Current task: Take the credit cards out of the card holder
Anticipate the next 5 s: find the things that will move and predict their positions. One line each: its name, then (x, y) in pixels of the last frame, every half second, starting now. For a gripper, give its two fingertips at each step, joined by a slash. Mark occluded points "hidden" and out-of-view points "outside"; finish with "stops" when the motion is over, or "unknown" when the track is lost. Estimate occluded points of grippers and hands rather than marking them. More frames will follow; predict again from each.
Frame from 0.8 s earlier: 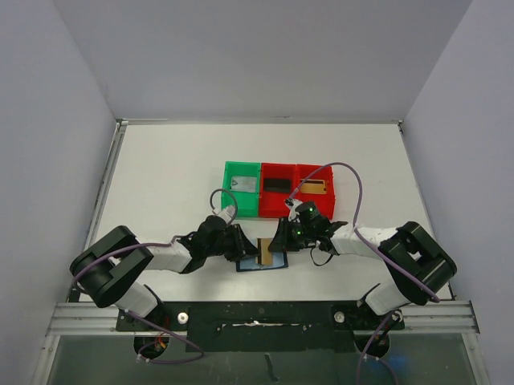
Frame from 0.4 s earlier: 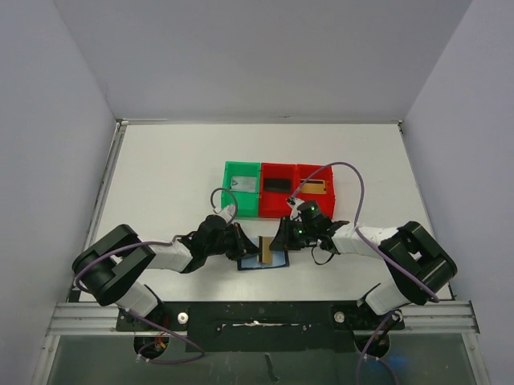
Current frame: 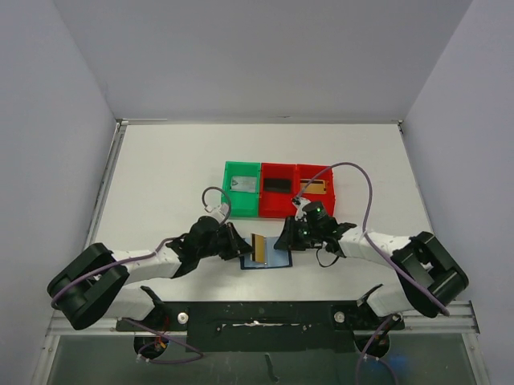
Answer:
gold credit card with black stripe: (258, 248) (252, 243) (248, 239) (257, 236) (265, 233) (271, 233) (274, 233) (298, 212) (311, 186) (304, 187) hidden
robot's left gripper: (254, 250)/(254, 250) (247, 243)/(247, 243) (244, 241)/(244, 241) (250, 238)/(250, 238) (261, 236)/(261, 236) (267, 237)/(267, 237) (265, 236)/(266, 236) (235, 212)/(250, 216) (205, 211)/(226, 216) (196, 210)/(217, 214) (195, 209)/(215, 213)
robot's right gripper: (275, 246)/(278, 247) (263, 242)/(265, 242) (265, 231)/(281, 231) (279, 232)/(294, 233) (276, 229)/(286, 226) (273, 233)/(275, 232) (274, 233)/(274, 233) (296, 218)/(296, 218) (322, 186)/(322, 186) (316, 185)/(316, 185) (316, 180)/(316, 180)

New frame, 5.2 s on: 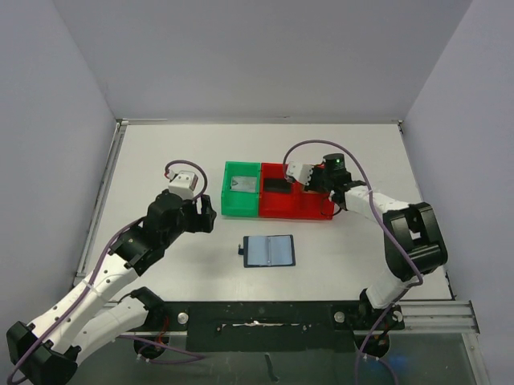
robot's left gripper: (194, 209)/(215, 212) (194, 209)/(215, 212) (195, 209)/(215, 213) (201, 212)/(220, 216) (222, 220)/(235, 222) (248, 240)/(259, 242) (252, 247)/(264, 247) (251, 253)/(259, 253) (254, 253)/(258, 253) (260, 253)/(264, 252) (255, 249)/(261, 249)
robot's right gripper: (314, 176)/(314, 176) (309, 183)/(311, 177) (310, 179)/(313, 170) (303, 171)/(320, 160) (297, 209)/(314, 213) (287, 228)/(303, 235) (278, 240)/(290, 243) (279, 245)/(288, 248) (276, 246)/(276, 246) (275, 247)/(275, 247) (277, 244)/(287, 246)

